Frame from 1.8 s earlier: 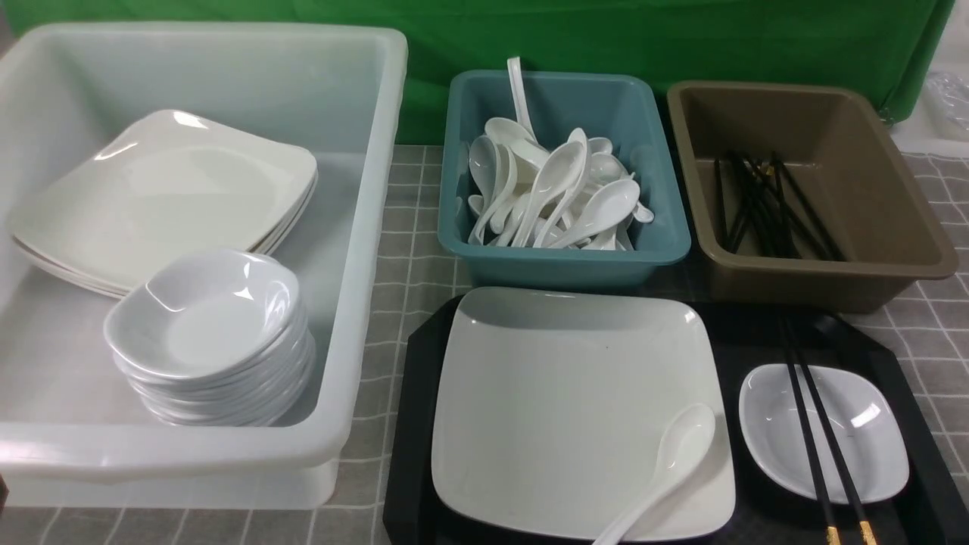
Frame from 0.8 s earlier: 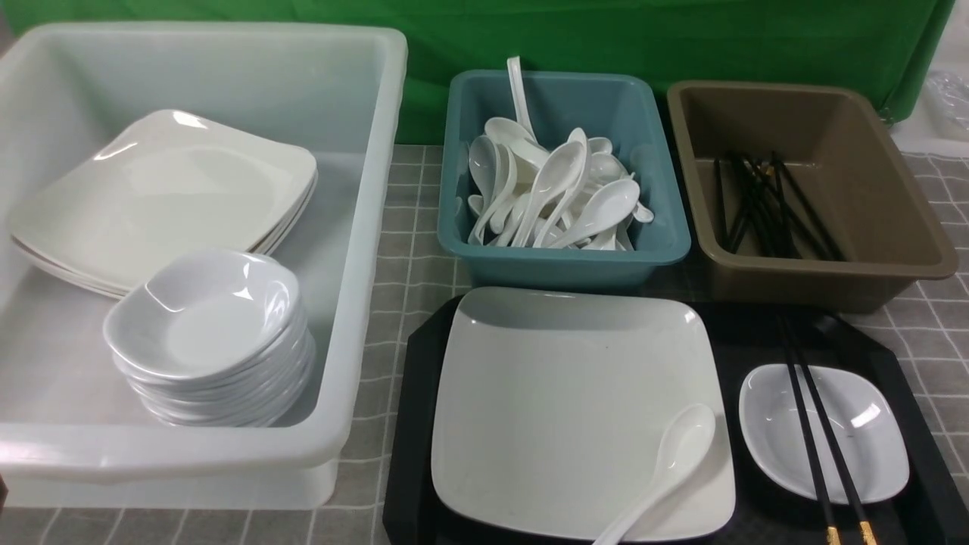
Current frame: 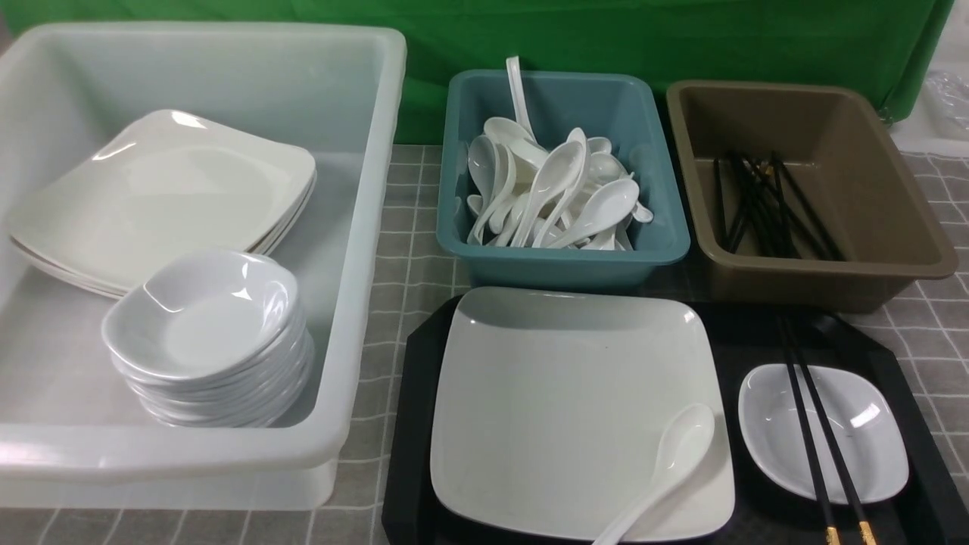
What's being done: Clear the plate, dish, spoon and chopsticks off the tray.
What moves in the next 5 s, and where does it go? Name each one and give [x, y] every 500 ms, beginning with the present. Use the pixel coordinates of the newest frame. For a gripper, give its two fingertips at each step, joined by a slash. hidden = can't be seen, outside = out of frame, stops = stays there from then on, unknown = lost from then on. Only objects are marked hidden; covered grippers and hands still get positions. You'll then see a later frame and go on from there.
black chopsticks with gold ends: [818, 434] [818, 434] [818, 434] [818, 434] [818, 434] [822, 434] [837, 432] [849, 365] [827, 112] [775, 209] [775, 209]
robot's left gripper: outside [41, 324]/[42, 324] [281, 344]/[282, 345] [284, 344]/[284, 344] [284, 338]/[285, 339] [285, 338]/[285, 338] [285, 338]/[286, 339] [288, 282]/[289, 282] [227, 186]/[228, 187] [228, 209]/[229, 210] [225, 239]/[226, 240]
robot's right gripper: outside outside outside [845, 384]/[886, 379] [788, 432]/[849, 429] [808, 430]/[839, 428] [817, 448]/[833, 445] [815, 417]/[829, 409] [816, 98]/[830, 100] [798, 141]/[842, 141] [814, 433]/[860, 399]

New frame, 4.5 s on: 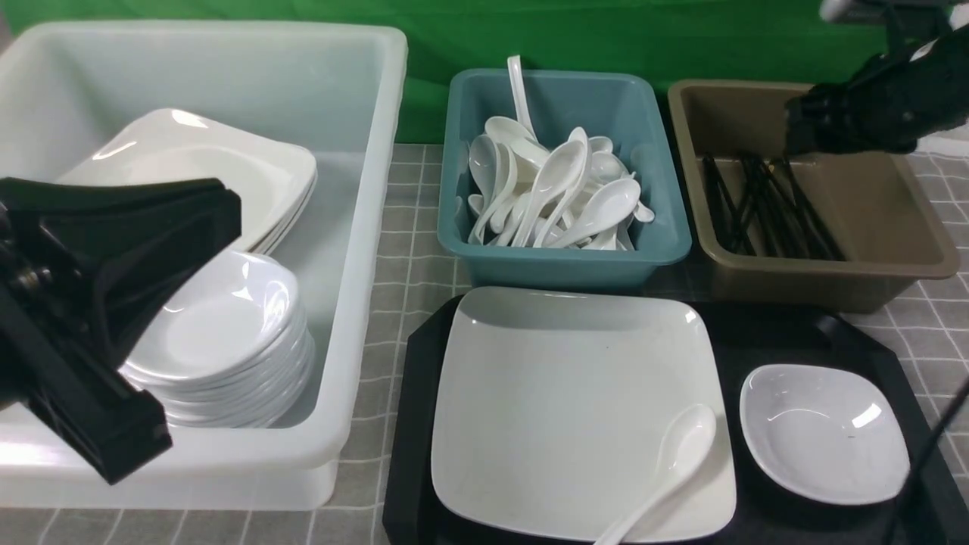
small white dish: [824, 433] [824, 433] [824, 433] [833, 425] [483, 266] [245, 220] [201, 301] stops
robot's left gripper: [228, 209]/[229, 210] [225, 239]/[226, 240] [227, 252]/[228, 253] [227, 254]/[228, 255] [2, 297]/[3, 298] outside outside outside [226, 388]/[227, 389] [557, 458]/[557, 459] [642, 485]/[673, 514]
robot's right gripper: [798, 141]/[842, 141] [814, 433]/[860, 399] [772, 497]/[809, 455] [783, 463]/[794, 449] [542, 193]/[549, 185] [193, 242]/[197, 233] [179, 306]/[195, 272] [282, 291]/[310, 235] [677, 186]/[680, 183] outside outside

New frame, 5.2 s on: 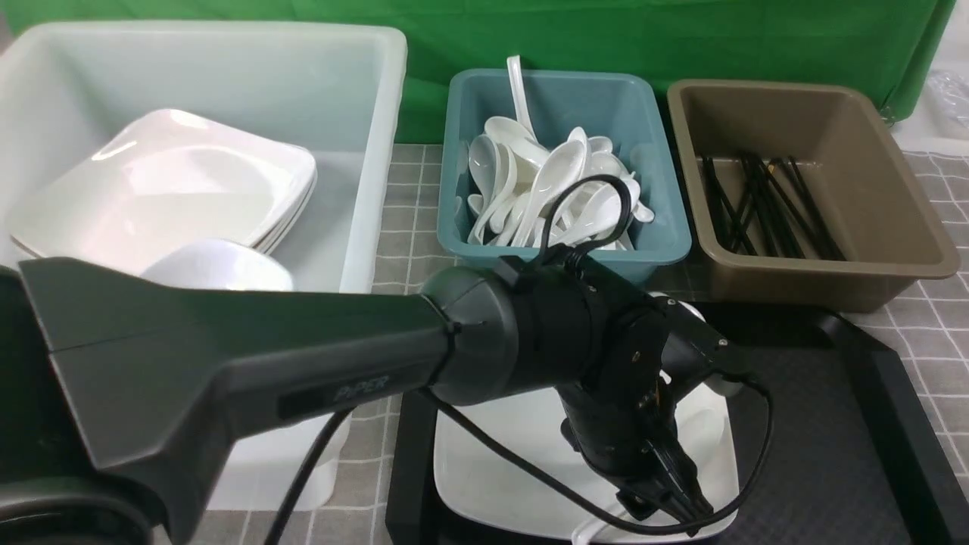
white soup spoon: [657, 475] [644, 462] [671, 233] [609, 217] [548, 200] stops
white square plate: [587, 415] [587, 415] [587, 415] [587, 415] [587, 415] [587, 415] [587, 415] [590, 413] [600, 420] [615, 433] [594, 362]
robot's left gripper: [628, 474]/[661, 511] [637, 483]/[645, 493] [664, 265]/[674, 274] [555, 117]/[576, 130] [486, 171]/[505, 197] [466, 496]/[461, 522] [489, 469]/[475, 532] [479, 480]/[461, 533] [484, 482]/[471, 517] [551, 506]/[550, 511] [531, 473]/[531, 478]

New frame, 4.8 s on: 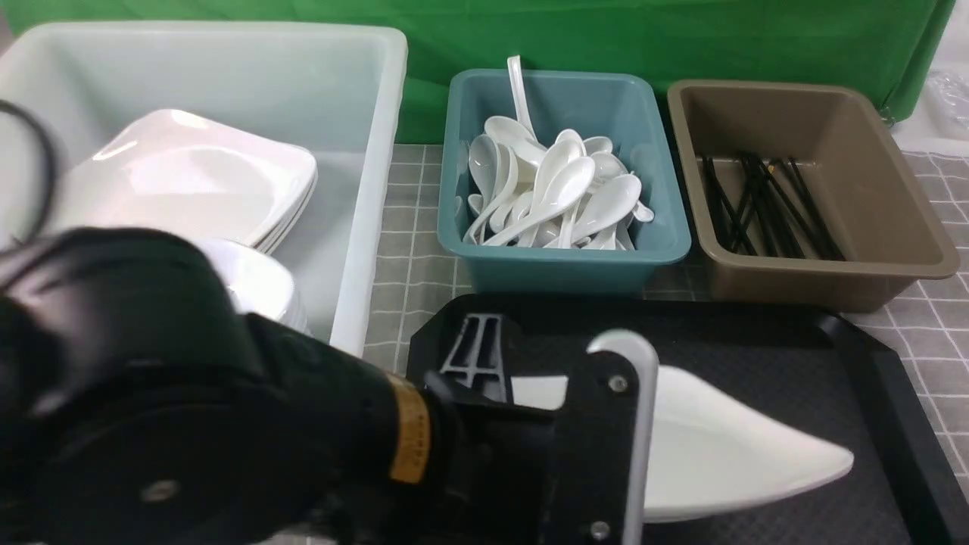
white square plate: [627, 445] [545, 236] [274, 178] [153, 165] [160, 187] stops
robot's left gripper: [541, 503]/[540, 508] [453, 325]/[454, 331] [171, 138]/[173, 142] [160, 218]/[161, 221] [173, 238]/[175, 242] [169, 201]/[187, 260] [149, 151]/[190, 221] [127, 103]/[130, 104] [86, 301]/[87, 302] [125, 430]/[126, 430] [122, 434]/[123, 435]
robot's right gripper: outside outside outside outside [942, 256]/[945, 253] [942, 291]/[945, 288] [939, 298]/[943, 294] [940, 308]/[945, 303] [938, 314]/[949, 303] outside outside

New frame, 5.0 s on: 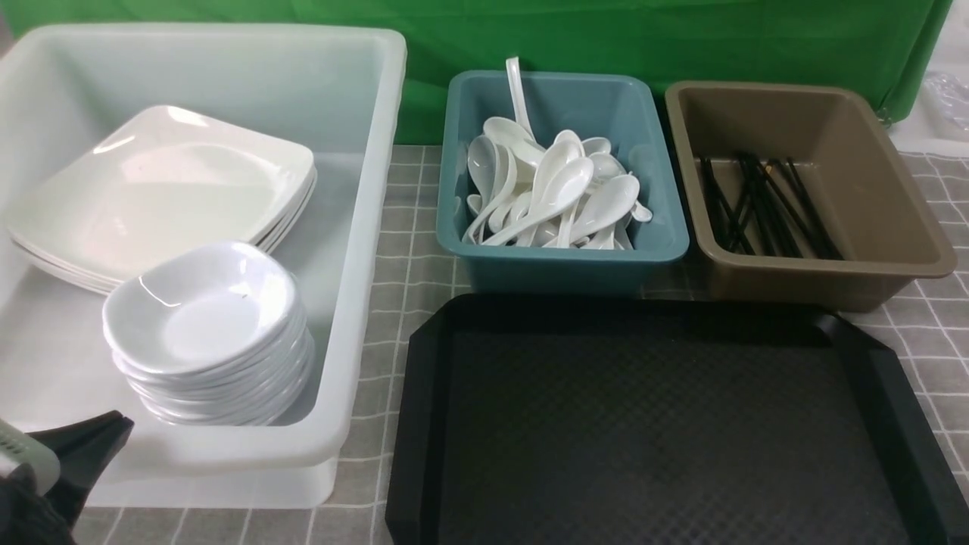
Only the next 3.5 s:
robot's left gripper: [122, 434]/[123, 435] [122, 434]/[122, 434] [122, 434]/[122, 434] [123, 433]/[123, 433] [9, 397]/[11, 397] outside stops

